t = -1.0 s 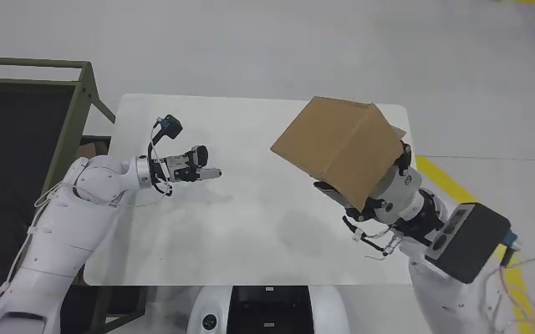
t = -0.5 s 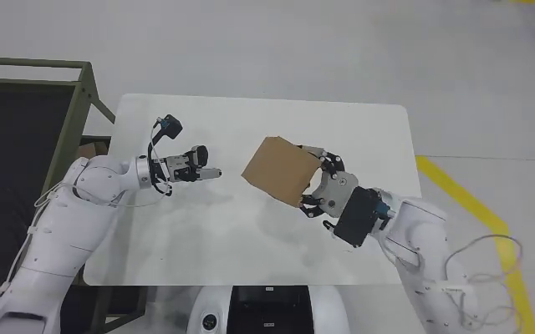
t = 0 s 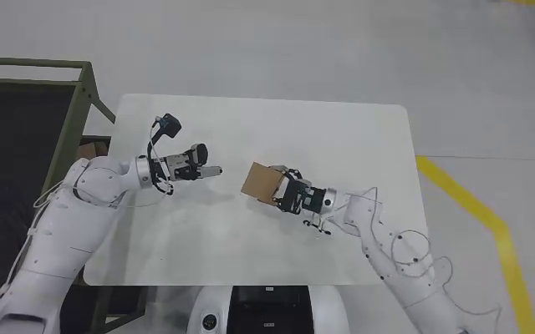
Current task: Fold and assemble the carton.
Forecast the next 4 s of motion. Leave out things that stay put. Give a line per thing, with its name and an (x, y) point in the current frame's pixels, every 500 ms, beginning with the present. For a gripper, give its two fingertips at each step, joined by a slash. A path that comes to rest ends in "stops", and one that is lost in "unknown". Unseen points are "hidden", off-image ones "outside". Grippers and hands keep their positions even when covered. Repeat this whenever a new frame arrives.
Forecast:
brown cardboard carton: (263, 184) (257, 193) (252, 196) (250, 195) (250, 197) stops
robot's left gripper: (207, 152)/(220, 173) (205, 151)/(219, 170) (204, 151)/(218, 170) (204, 151)/(218, 171) (204, 152)/(219, 172) (205, 153)/(220, 172) (205, 152)/(220, 172) (199, 141)/(219, 159) unknown
robot's right gripper: (258, 201)/(270, 164) (254, 212)/(262, 178) (257, 213)/(272, 165) (255, 198)/(276, 151) (255, 201)/(273, 155) (253, 208)/(270, 160) (268, 188)/(299, 144) (306, 169)/(348, 139) unknown

